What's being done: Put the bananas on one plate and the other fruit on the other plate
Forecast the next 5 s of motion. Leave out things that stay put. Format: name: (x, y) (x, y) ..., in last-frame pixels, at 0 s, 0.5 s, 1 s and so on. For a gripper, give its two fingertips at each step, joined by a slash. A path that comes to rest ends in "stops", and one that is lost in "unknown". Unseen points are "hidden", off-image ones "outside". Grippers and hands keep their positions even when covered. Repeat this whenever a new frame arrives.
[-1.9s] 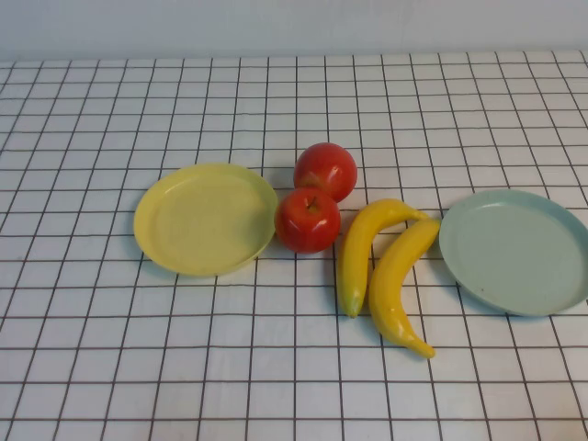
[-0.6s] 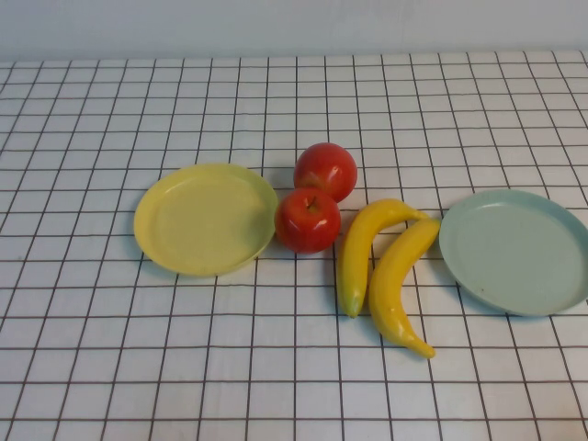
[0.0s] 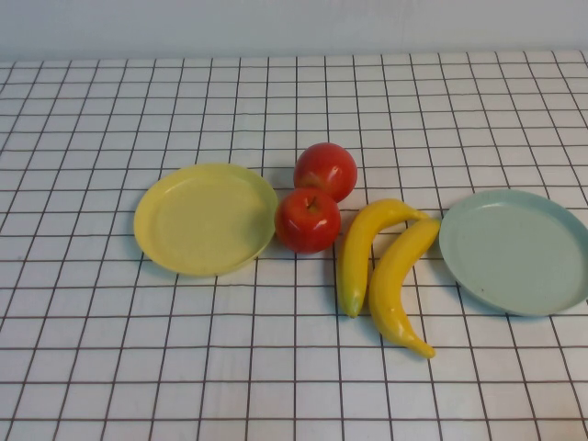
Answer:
red apple: (308, 220) (308, 220) (308, 220) (308, 220) (308, 220) (308, 218) (305, 208) (294, 150) (210, 178) (180, 201) (182, 212)
red apple: (325, 173) (325, 173) (325, 173) (325, 173) (325, 173) (326, 171) (327, 169) (326, 178) (338, 181) (331, 180) (327, 176)
robot's left gripper: outside outside outside/(27, 311) (134, 206)/(185, 253) (268, 169)/(311, 211) (289, 187)/(328, 226) (295, 193)/(332, 229) (271, 130)/(312, 164) (167, 165)/(212, 187) (160, 192)/(203, 214) (154, 171)/(203, 199)

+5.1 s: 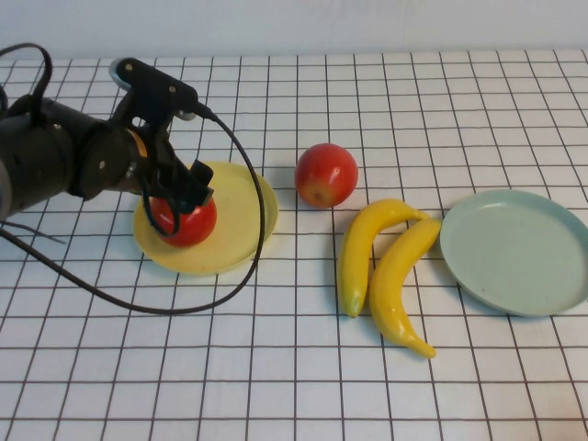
red apple: (183, 214) (183, 213) (184, 214) (181, 213) (177, 214) (174, 214) (166, 216) (159, 217) stops
red apple: (326, 175) (331, 181) (335, 183) (336, 183) (336, 185) (319, 189) (282, 196) (245, 203) (233, 201) (237, 190) (239, 187)
robot's left gripper: (150, 158)/(201, 186) (249, 99)/(300, 136) (321, 131)/(368, 162) (325, 158)/(369, 186) (324, 161)/(368, 189) (312, 151)/(350, 177) (201, 139)/(244, 160) (224, 175)/(269, 198) (221, 133)/(268, 162) (225, 109)/(242, 121) (118, 184)/(119, 184)

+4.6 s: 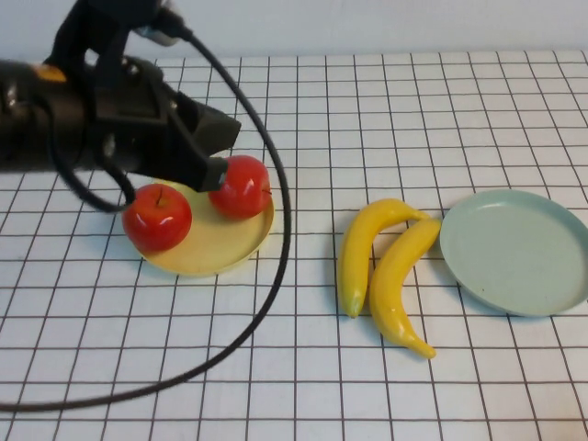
robot's left gripper: (223, 129)/(228, 132) (82, 193)/(82, 194) outside outside outside stops
robot's right gripper: outside outside outside outside outside outside outside outside outside outside (500, 263)/(500, 263)

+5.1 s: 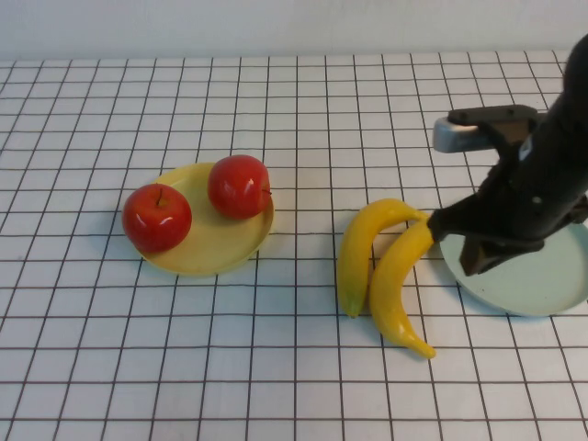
yellow banana: (394, 286) (394, 286) (394, 286) (394, 286) (390, 284) (396, 281) (486, 255) (570, 233) (559, 245) stops
robot's right gripper: (471, 265)/(474, 265) (368, 246)/(414, 244) (366, 254)/(408, 255) (365, 251)/(407, 253) (381, 272)/(425, 274) (368, 287)/(401, 289) (435, 235)/(468, 233) (552, 240)/(585, 241) (534, 255)/(576, 257) (506, 184)/(551, 189) (405, 230)/(447, 232)

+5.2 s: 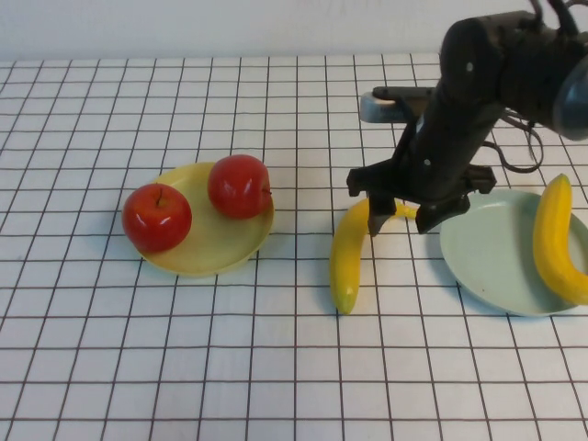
yellow banana: (356, 243) (353, 238) (353, 240) (354, 242) (383, 219) (449, 225) (519, 252) (517, 248) stops
robot's right gripper: (374, 228)/(415, 227) (323, 229)/(360, 227) (321, 231)/(358, 228) (321, 256)/(359, 253) (340, 256)/(368, 252) (450, 274)/(482, 269) (495, 273)/(526, 273) (491, 269)/(528, 268) (516, 246)/(517, 245) outside outside

